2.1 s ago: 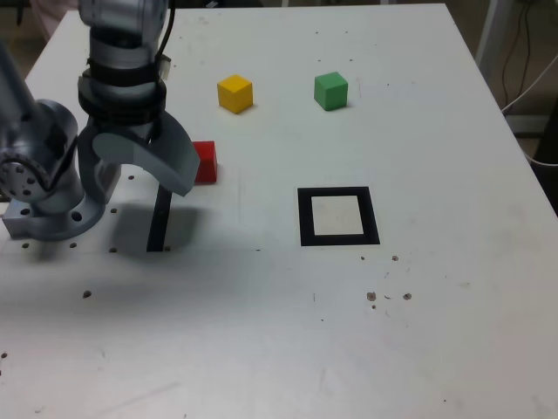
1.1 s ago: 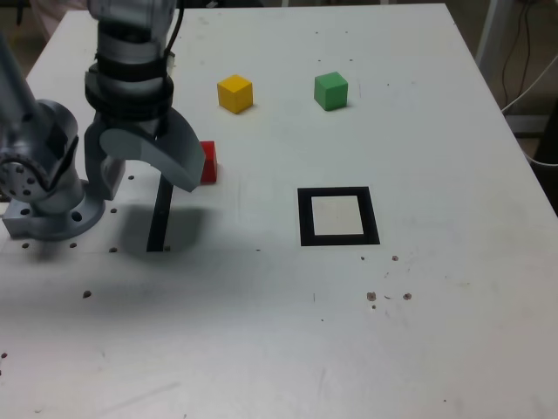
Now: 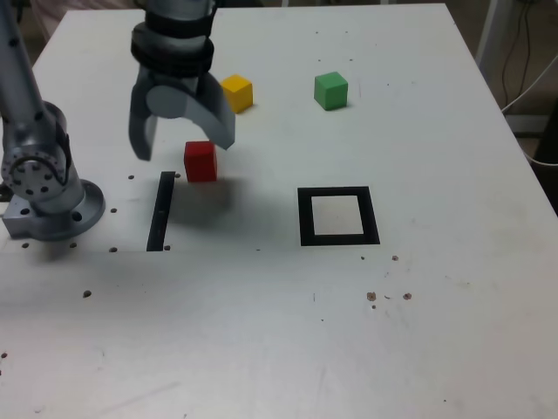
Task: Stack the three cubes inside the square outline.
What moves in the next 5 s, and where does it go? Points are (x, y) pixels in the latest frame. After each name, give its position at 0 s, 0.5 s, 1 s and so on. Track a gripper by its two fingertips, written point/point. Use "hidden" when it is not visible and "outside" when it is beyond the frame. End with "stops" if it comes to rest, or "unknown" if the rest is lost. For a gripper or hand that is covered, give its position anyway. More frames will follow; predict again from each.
red cube: (201, 161) (201, 161) (201, 161) (201, 161) (198, 162) (195, 163) (193, 163) (222, 151) (265, 146) (315, 167) (327, 190)
gripper: (224, 166)/(151, 152) (237, 158)/(167, 145) (240, 163)/(170, 151) (239, 177)/(173, 165) (216, 180)/(175, 173) (199, 171)/(178, 167) (199, 171)/(178, 167) (222, 156)/(200, 152) (273, 154)/(248, 150) (320, 173)/(296, 169) (333, 198)/(309, 192)

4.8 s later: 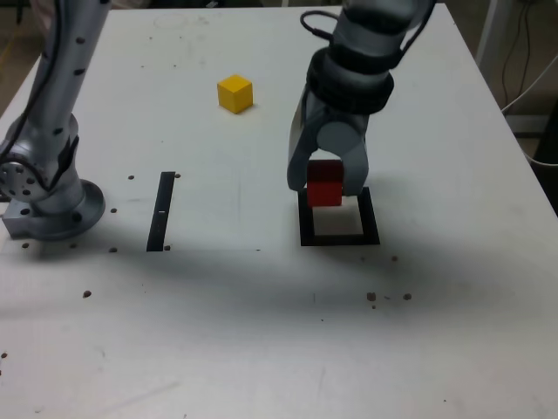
red cube: (324, 182) (330, 202) (334, 208) stops
gripper: (330, 190)/(306, 184) (334, 208)/(311, 202) (340, 215)/(314, 208) (377, 224)/(312, 206) (377, 206)/(306, 188) (362, 178)/(288, 162) (325, 151)/(254, 137) (287, 117)/(223, 106) (278, 94)/(217, 86) (271, 83)/(213, 76) (271, 84)/(214, 78)

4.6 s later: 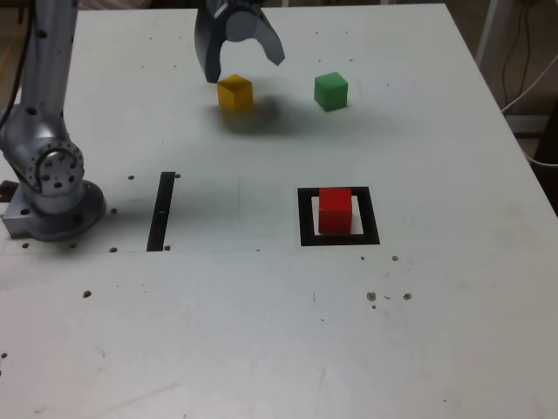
yellow cube: (235, 93) (235, 93) (235, 93) (235, 93) (235, 93) (235, 93) (234, 95) (232, 96) (229, 99) (230, 94) (240, 80)
gripper: (270, 82)/(213, 76) (269, 83)/(214, 79) (259, 81)/(210, 81) (259, 84)/(211, 85) (259, 97)/(213, 96) (255, 104)/(212, 102) (253, 108)/(218, 107) (236, 108)/(221, 109) (237, 108)/(222, 108) (236, 105)/(222, 105) (246, 88)/(229, 87)

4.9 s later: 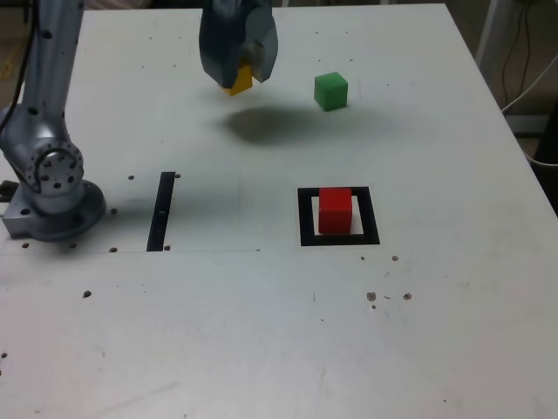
yellow cube: (235, 76) (262, 96) (290, 116) (317, 136) (324, 152) (330, 168) (337, 183) (343, 184) stops
gripper: (243, 87)/(226, 87) (275, 96)/(255, 95) (299, 123)/(277, 119) (322, 153)/(299, 147) (330, 187)/(306, 180) (337, 202)/(314, 194) (365, 209)/(317, 194) (384, 215)/(312, 191) (383, 207)/(310, 184) (388, 163)/(309, 146) (374, 134)/(301, 120)

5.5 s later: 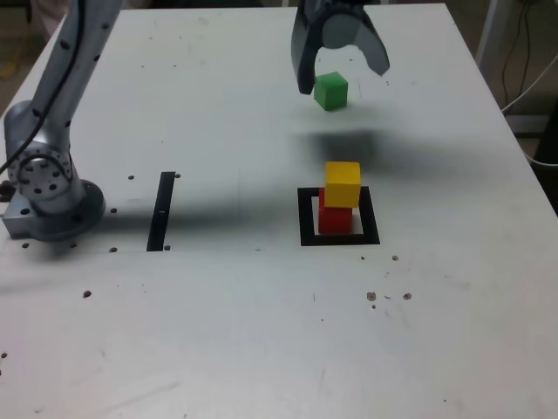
green cube: (331, 91) (331, 91) (331, 91) (331, 91) (331, 91) (331, 91) (327, 92) (322, 91) (319, 79) (320, 78) (325, 93)
gripper: (371, 94)/(307, 86) (366, 81)/(307, 76) (363, 79)/(307, 77) (359, 81)/(305, 80) (353, 101)/(302, 98) (350, 107)/(304, 103) (329, 109)/(308, 107) (325, 107)/(308, 106) (325, 104)/(308, 103) (324, 82)/(306, 82) (332, 100)/(310, 98)

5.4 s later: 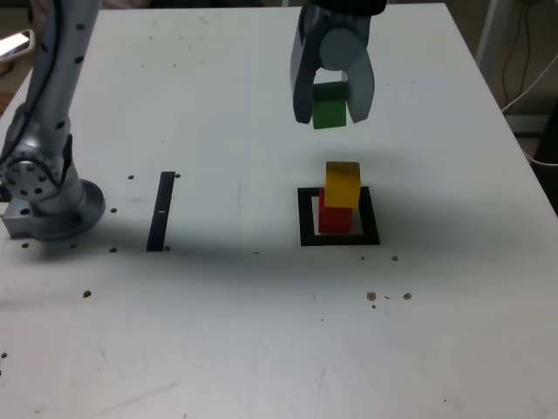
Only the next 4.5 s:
green cube: (330, 105) (335, 125) (340, 146) (342, 155) (349, 158) (357, 160) stops
gripper: (337, 124)/(313, 120) (339, 151)/(314, 146) (347, 168)/(322, 162) (348, 176)/(323, 170) (400, 187)/(319, 167) (396, 189)/(316, 168) (395, 173)/(314, 154) (396, 151)/(312, 135) (337, 129)/(252, 114) (232, 134)/(147, 117)

